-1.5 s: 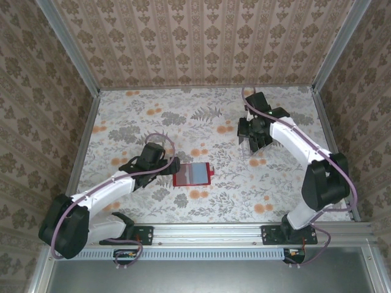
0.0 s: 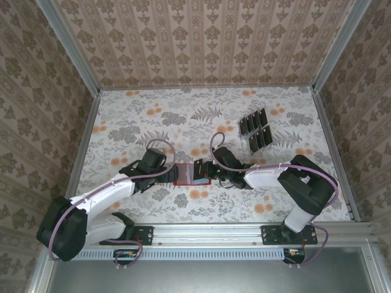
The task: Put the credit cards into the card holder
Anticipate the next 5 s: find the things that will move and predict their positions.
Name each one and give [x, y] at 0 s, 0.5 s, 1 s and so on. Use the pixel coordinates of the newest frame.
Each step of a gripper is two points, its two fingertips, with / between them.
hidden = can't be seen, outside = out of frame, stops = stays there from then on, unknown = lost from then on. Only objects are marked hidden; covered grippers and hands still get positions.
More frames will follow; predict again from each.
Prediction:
robot's left gripper: [153, 172]/[173, 172] [157, 173]/[178, 175] [160, 173]/[180, 176] [157, 172]/[177, 175] stops
robot's right gripper: [201, 169]/[201, 169] [201, 169]/[202, 169] [202, 170]/[202, 170] [201, 170]/[202, 170] [199, 168]/[200, 168] [196, 167]/[196, 167] [194, 169]/[194, 169] [193, 169]/[193, 170] [193, 172]/[194, 172] stops

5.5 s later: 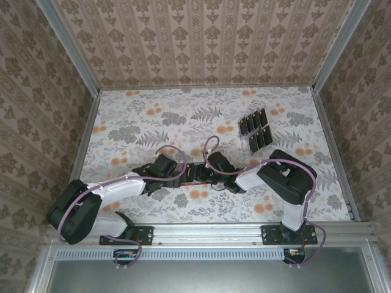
black credit card: [191, 173] [189, 173] [189, 173] [188, 173] [188, 173] [187, 173] [184, 174] [182, 174] stops
robot's left gripper: [155, 174]/[176, 177] [150, 173]/[171, 172] [149, 176]/[170, 175] [149, 176]/[170, 174] [149, 176]/[169, 174] [148, 176]/[169, 174] [148, 176]/[169, 173] [148, 175]/[169, 173] [144, 173]/[165, 170] stops
robot's right gripper: [189, 172]/[192, 173] [189, 172]/[196, 173] [188, 171]/[196, 172] [184, 170]/[192, 171] [186, 171]/[196, 171] [187, 171]/[195, 171] [184, 172]/[191, 172] stops

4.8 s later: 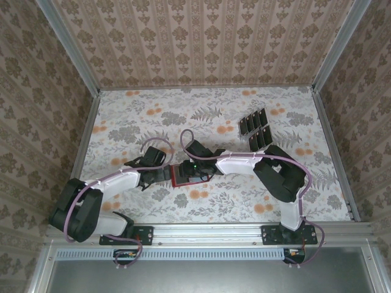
red card holder: [190, 173] [188, 174] [186, 174] [185, 175] [183, 177] stops
black credit card: [181, 175] [179, 175] [177, 176] [175, 176] [174, 177] [173, 178] [173, 178] [173, 178] [173, 178] [173, 178] hidden
robot's left gripper: [145, 176]/[165, 173] [145, 176]/[165, 173] [144, 176]/[165, 173] [144, 176]/[165, 173] [143, 175]/[164, 172] [140, 174]/[161, 169] [139, 175]/[160, 170] [141, 173]/[161, 167] [143, 175]/[163, 170] [151, 178]/[172, 176] [157, 180]/[178, 179]
robot's right gripper: [182, 173]/[190, 172] [179, 173]/[187, 173] [176, 174]/[183, 174] [173, 175]/[181, 175] [172, 175]/[180, 175] [173, 178]/[181, 178] [171, 180]/[179, 180] [184, 163]/[193, 162] [185, 167]/[193, 166] [181, 171]/[189, 170] [178, 170]/[186, 171]

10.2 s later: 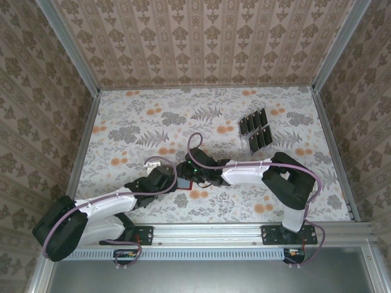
red card holder: [175, 178] [176, 178] [176, 178] [177, 178] [177, 178] [178, 179] [187, 174] [194, 171] stops
black credit card: hidden hidden hidden hidden hidden [169, 177] [178, 174] [184, 171] stops
robot's left gripper: [150, 181]/[171, 179] [150, 180]/[171, 178] [149, 181]/[170, 178] [143, 178]/[164, 174] [137, 176]/[158, 170] [135, 174]/[156, 167] [139, 174]/[160, 168] [142, 173]/[163, 168] [151, 164]/[172, 161] [156, 161]/[177, 158] [158, 161]/[178, 158]
robot's right gripper: [178, 172]/[186, 174] [179, 173]/[188, 175] [177, 172]/[186, 174] [164, 166]/[173, 168] [163, 169]/[171, 170] [169, 178]/[178, 179] [181, 174]/[190, 174] [188, 161]/[197, 160] [240, 131]/[251, 132] [250, 142]/[259, 142] [253, 144]/[260, 144]

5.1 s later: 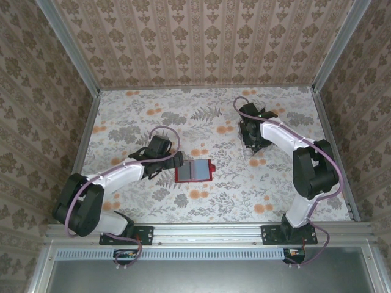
black credit card: [253, 144] [253, 144] [250, 137] [245, 127] [205, 160] [200, 162] [199, 162] [198, 163] [196, 164] [195, 166] [195, 168]
robot's left gripper: [158, 161]/[178, 158] [159, 161]/[179, 158] [159, 162]/[179, 159] [158, 162]/[178, 160] [156, 163]/[176, 162] [159, 167]/[180, 168] [160, 170]/[180, 171] stops
robot's right gripper: [253, 144]/[260, 144] [253, 143]/[258, 143] [254, 142]/[254, 142] [248, 129]/[248, 129] [210, 159]/[210, 159] [203, 162]/[203, 162] [201, 164]/[202, 164] [200, 164]/[200, 164] [199, 165]/[199, 165] [198, 166]/[198, 166] [199, 169]/[199, 169]

